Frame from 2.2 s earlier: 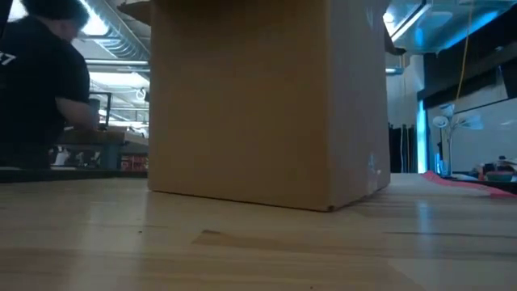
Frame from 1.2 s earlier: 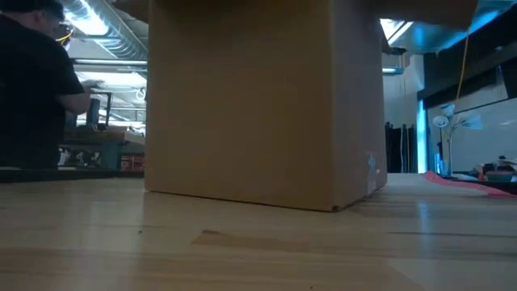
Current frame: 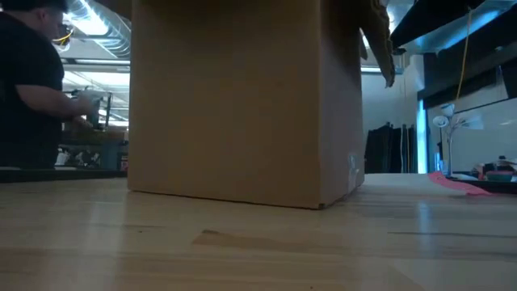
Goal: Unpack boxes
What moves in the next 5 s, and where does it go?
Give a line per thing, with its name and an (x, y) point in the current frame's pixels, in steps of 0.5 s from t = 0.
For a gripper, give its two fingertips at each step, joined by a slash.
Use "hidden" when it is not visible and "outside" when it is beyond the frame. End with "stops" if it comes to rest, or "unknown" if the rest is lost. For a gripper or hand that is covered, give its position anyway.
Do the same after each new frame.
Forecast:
cardboard box: (247, 85) (234, 85) (229, 85) (229, 85) (229, 85) (227, 84) (224, 83) (237, 80) (245, 79) stops
white mesh bag with pink trim: (389, 183) (389, 183) (389, 183) (389, 183) (389, 183) (385, 183) (372, 183) stops
robot's left gripper: (240, 14)/outside (227, 24)/(214, 7) outside outside outside (173, 24)/(168, 19) (203, 29)/(202, 28) (209, 10)/(207, 9) (214, 3)/(212, 2) (216, 4)/(214, 3) (224, 16)/(224, 15)
robot's right gripper: (387, 48)/(387, 48) (383, 37)/(383, 41) (387, 37)/(386, 44) (389, 37)/(385, 45) (407, 39)/(395, 52) outside outside outside/(250, 2) (235, 65)/(247, 61) (246, 96)/(247, 95) outside

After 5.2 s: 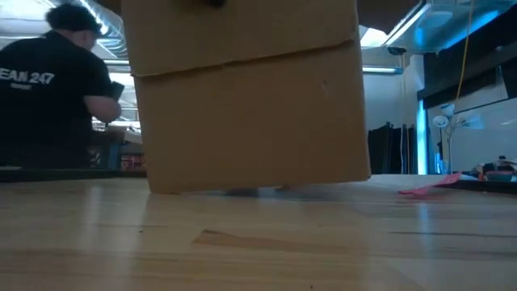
cardboard box: (247, 78) (255, 78) (262, 78) (262, 77) (249, 77) (199, 79) (169, 79) (143, 79) (132, 79) stops
bubble wrap sheet: hidden hidden hidden hidden hidden hidden (333, 20) (333, 53) (333, 92) (346, 126) (369, 164)
robot's left gripper: (225, 16)/(224, 15) (225, 16)/(223, 15) (233, 3)/(231, 1) (229, 9)/(228, 7) (228, 15)/(227, 13) (190, 36)/(190, 34) (159, 44)/(158, 43) (140, 36)/(139, 34) (122, 29)/(121, 27) stops
robot's right gripper: outside (243, 59)/(247, 52) (251, 112)/(254, 96) (246, 79)/(246, 78) outside outside outside (380, 40)/(380, 40) (385, 97)/(385, 97) (403, 122)/(403, 122) (401, 125)/(409, 117)

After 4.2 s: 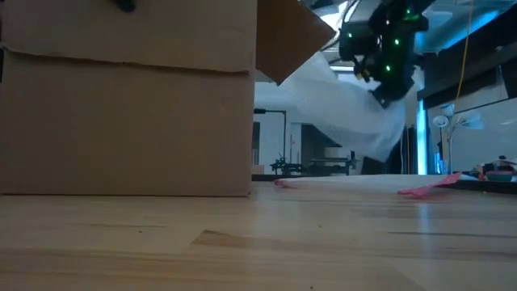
white mesh bag with pink trim: (370, 184) (370, 184) (370, 184) (370, 184) (370, 184) (370, 184) (370, 184) (372, 176) (404, 133) (411, 90) (423, 73)
bubble wrap sheet: (333, 103) (355, 141) (373, 171) (374, 171) (375, 171) (375, 171) (375, 171) (364, 165) (355, 133) (342, 138) (367, 174)
robot's left gripper: (123, 29)/(122, 27) (122, 29)/(121, 27) (124, 27)/(122, 26) (127, 27)/(125, 25) (128, 27)/(126, 26) (129, 27)/(127, 25) (131, 26)/(129, 25) stops
robot's right gripper: (392, 110)/(392, 110) (406, 127)/(408, 123) (392, 114)/(402, 108) (335, 122)/(344, 123) (384, 106)/(387, 109) (443, 164)/(424, 152) (426, 195)/(415, 177) (412, 179)/(411, 179) (444, 101)/(444, 101) (441, 13)/(441, 13) outside

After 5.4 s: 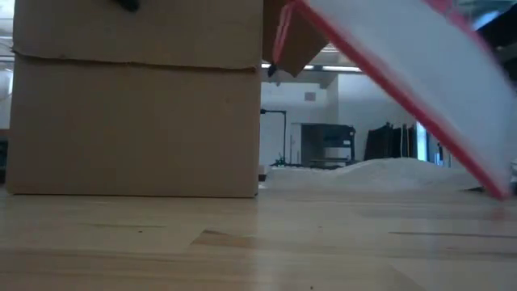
cardboard box: (138, 79) (138, 79) (138, 79) (146, 80) (175, 81) (200, 81) (199, 81) (199, 81) (195, 82) (191, 83) (188, 83)
white mesh bag with pink trim: (428, 69) (383, 40) (391, 104) (397, 160) (401, 187) stops
robot's left gripper: (134, 24)/(132, 22) (135, 24)/(133, 22) (135, 23)/(134, 21) (135, 23)/(134, 21) (159, 23)/(158, 22) (184, 50)/(183, 51) (183, 50)/(182, 51) (184, 51)/(184, 51) (185, 54)/(184, 54) (174, 27)/(167, 23) (187, 9)/outside
robot's right gripper: outside outside (403, 85)/(403, 85) (438, 120)/(436, 121) outside/(373, 10) (355, 9)/(356, 20) outside outside (260, 33)/(260, 33) (251, 30)/(251, 30) (256, 41)/(256, 41)

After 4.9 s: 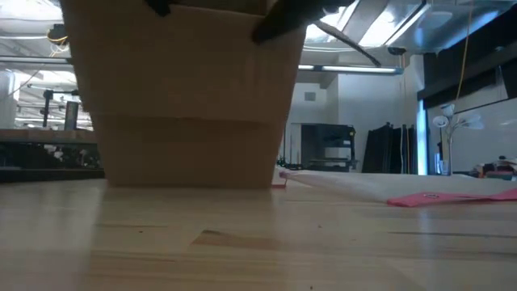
cardboard box: (187, 83) (191, 83) (193, 83) (188, 84) (188, 84) (190, 85) (192, 85) (195, 85) (200, 85) (197, 87) (197, 89)
white mesh bag with pink trim: (404, 187) (404, 187) (404, 187) (404, 187) (404, 187) (404, 187) (404, 187) (405, 187) (406, 187) (414, 187) (417, 187)
robot's left gripper: (178, 29)/(165, 21) outside outside outside outside outside outside (157, 12)/(161, 11) (159, 12)/(159, 12) (162, 1)/(162, 1) outside
robot's right gripper: (256, 44)/(256, 43) (256, 41)/(256, 41) (255, 43)/(255, 43) (251, 51)/(251, 51) (250, 53)/(250, 53) (251, 53)/(251, 53) (251, 54)/(251, 54) (252, 55)/(252, 54) (254, 13)/(257, 15) outside outside/(159, 3)

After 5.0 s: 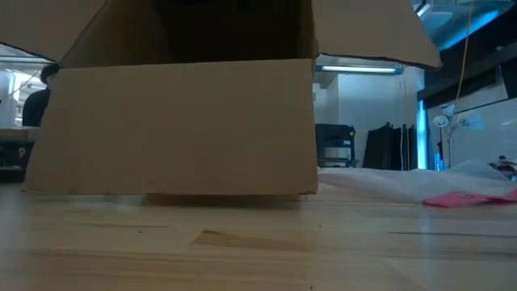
cardboard box: (197, 89) (198, 94) (207, 96) (213, 97) (215, 97) (215, 97) (213, 97) (212, 97) (216, 97) stops
robot's right gripper: outside/(159, 3) (200, 63)/(222, 67) (209, 93)/(239, 98) (214, 105)/(239, 110) (223, 127)/(245, 127) (188, 132)/(206, 132) (172, 131)/(173, 131) (185, 116)/(186, 116) (216, 139)/(221, 130) (219, 158)/(221, 149) (219, 165)/(220, 154)

